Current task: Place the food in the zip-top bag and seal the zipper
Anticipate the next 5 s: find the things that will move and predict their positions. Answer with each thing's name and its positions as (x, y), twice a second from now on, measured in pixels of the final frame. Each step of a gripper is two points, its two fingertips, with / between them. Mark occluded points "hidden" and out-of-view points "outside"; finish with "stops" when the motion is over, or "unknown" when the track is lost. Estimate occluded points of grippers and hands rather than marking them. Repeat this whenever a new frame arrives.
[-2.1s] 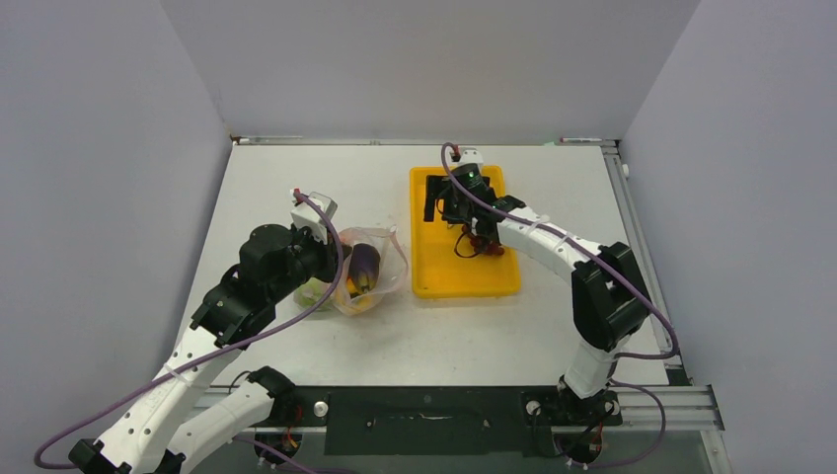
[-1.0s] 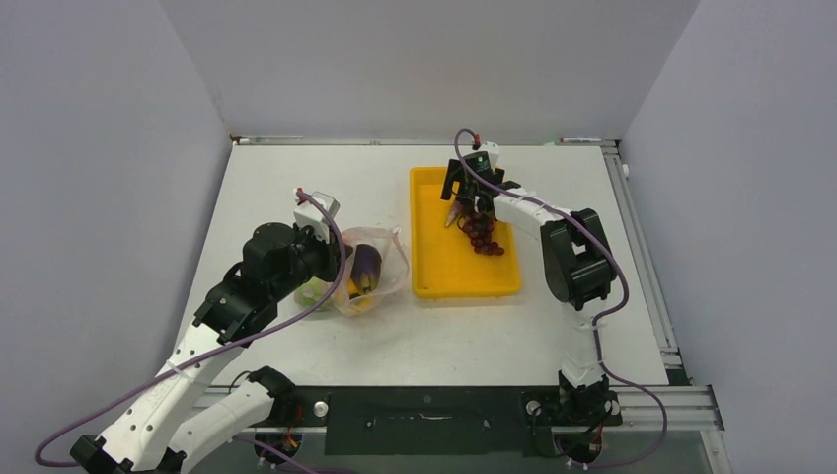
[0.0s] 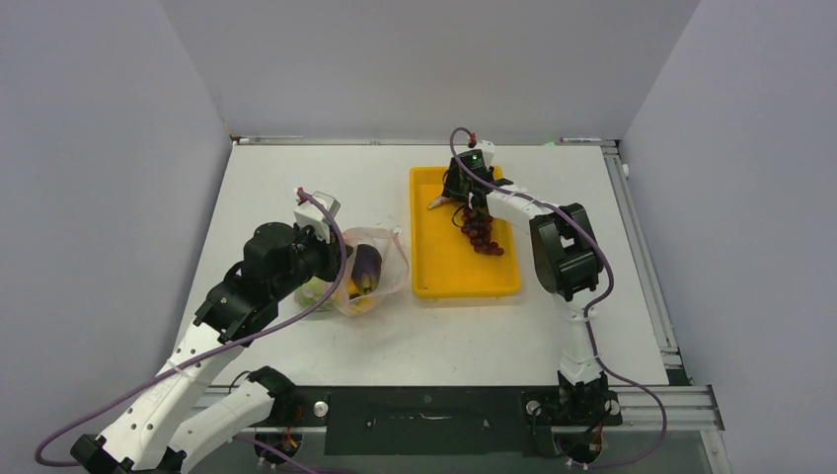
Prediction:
slender purple eggplant: (456, 195) (456, 191) (456, 189) (456, 189) (456, 189) (456, 189) (457, 187) (458, 185) (459, 183) (467, 185) (474, 190)
bunch of red grapes: (480, 233) (479, 232) (479, 233) (480, 233) (480, 231) (480, 230) (480, 230) (481, 230) (481, 229) (491, 234) (502, 242)
yellow tray: (464, 232) (465, 231) (466, 230) (466, 230) (466, 230) (466, 230) (466, 230) (466, 229) (467, 228) (475, 229) (486, 236)
robot's right gripper: (447, 188)/(464, 192) (454, 192)/(454, 192) (456, 194)/(457, 194) (443, 180)/(459, 183) (442, 172)/(469, 180) (443, 177)/(471, 188) (444, 173)/(471, 187) (448, 174)/(473, 187) (452, 175)/(474, 187) (463, 182)/(465, 183) (473, 207)/(474, 207)

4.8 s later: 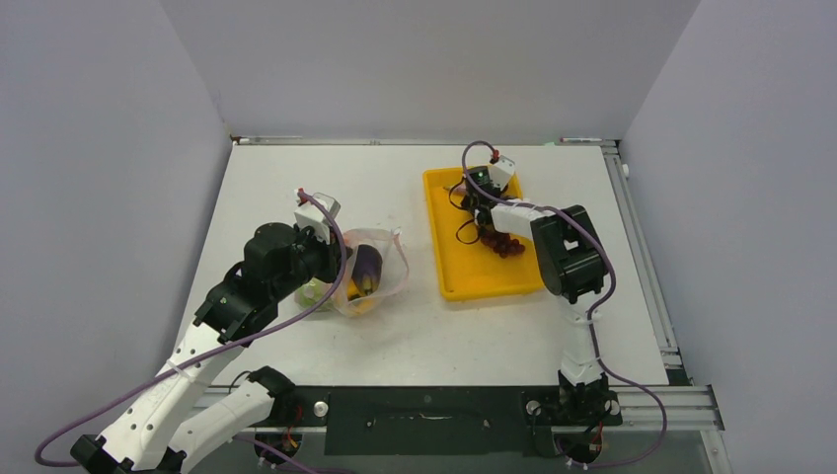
robot's right gripper: (470, 199)/(470, 199) (470, 198)/(483, 203) (465, 182)/(489, 194) (458, 186)/(474, 201) (469, 186)/(480, 204) (479, 181)/(489, 199) (484, 181)/(490, 193) (484, 183)/(490, 195) (489, 181)/(497, 192) (489, 174)/(499, 183) (471, 179)/(484, 182)

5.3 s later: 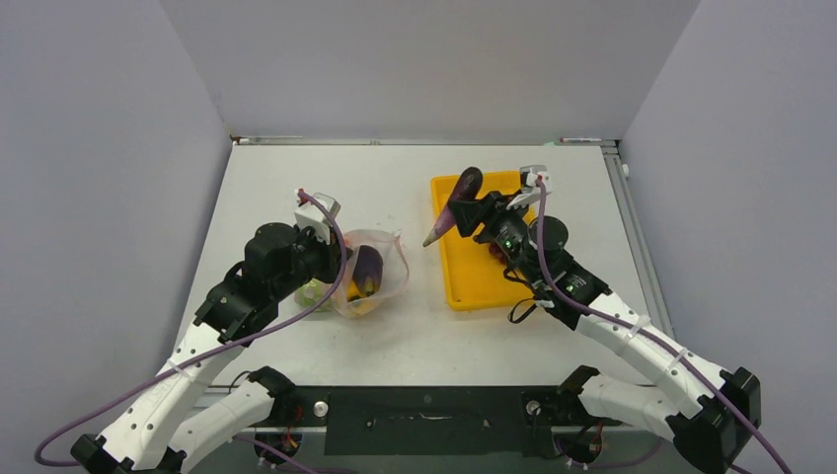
slender purple eggplant: (455, 204) (422, 227) (395, 242) (378, 254) (366, 261) (358, 265) (353, 268) stops
robot's right gripper: (451, 203)/(465, 201) (412, 231)/(426, 225) (385, 252)/(401, 245) (371, 259)/(388, 252) (358, 265)/(375, 260) (346, 267)/(362, 263) (343, 273)/(372, 264) (346, 261)/(380, 250) (350, 255)/(376, 245) (354, 259)/(372, 252) (356, 270)/(376, 262)

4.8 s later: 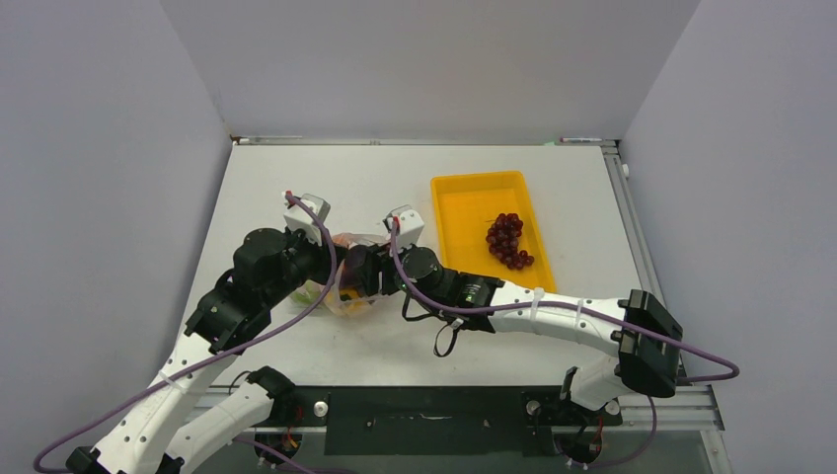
slender purple eggplant: (351, 268) (351, 268) (350, 268) (349, 269) (344, 270) (336, 271) (332, 272) stops
robot's right gripper: (356, 269)/(374, 261) (357, 271)/(377, 262) (356, 276)/(371, 270) (358, 273)/(371, 268) (345, 271)/(358, 267) (328, 276)/(341, 271) (327, 279)/(343, 273) (342, 270)/(367, 259) (393, 250)/(421, 242) (452, 242)/(486, 240) (485, 244)/(522, 247)

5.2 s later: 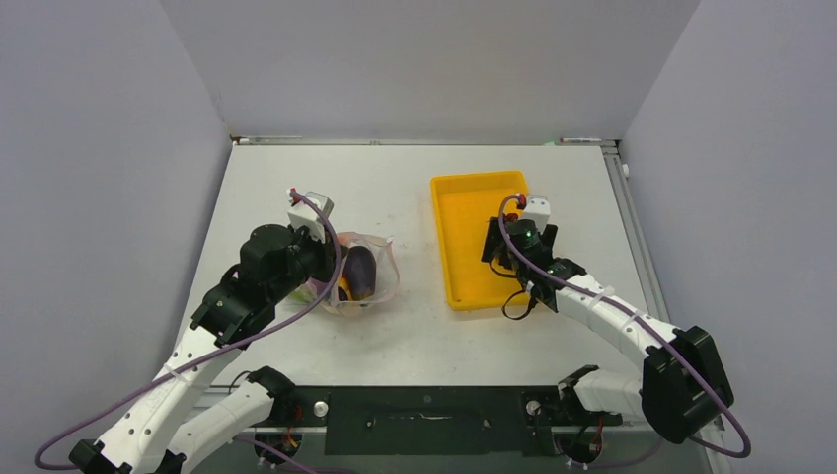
bunch of red grapes: (509, 242) (509, 242) (509, 242) (509, 242) (508, 241) (506, 230) (495, 217) (465, 217) (442, 231) (415, 254) (391, 271)
robot's right gripper: (489, 245)/(524, 250) (491, 247)/(524, 252) (484, 234)/(516, 238) (483, 239)/(516, 243) (495, 236)/(502, 236) (498, 226)/(502, 227) (489, 211)/(494, 211) (461, 217)/(466, 215) (442, 234)/(445, 230) (419, 273)/(421, 269) (384, 278)/(387, 275)

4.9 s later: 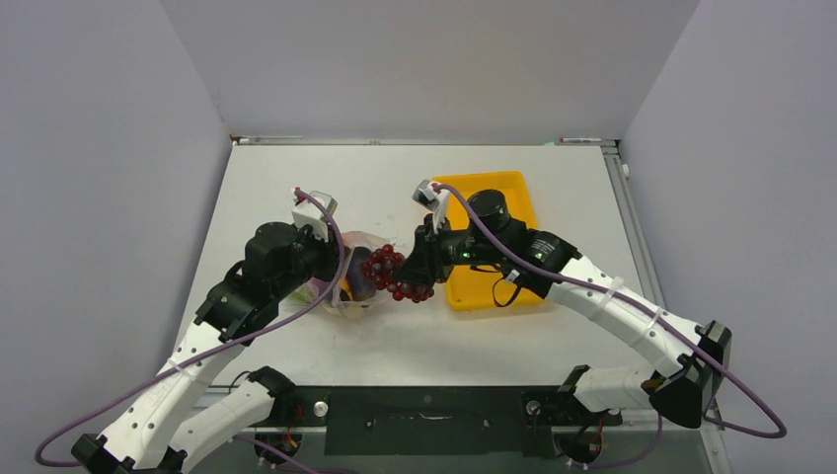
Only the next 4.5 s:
bunch of red grapes: (395, 272) (383, 269) (374, 265) (368, 265) (361, 268) (359, 268) (357, 271) stops
robot's right gripper: (394, 278)/(397, 274) (372, 269)/(376, 267) (363, 259)/(367, 257) (354, 249)/(359, 249) (339, 249)/(344, 250) (334, 251)/(353, 252) (352, 244)/(373, 242) (383, 260)/(404, 257) (385, 275)/(399, 274) (389, 270)/(390, 270)

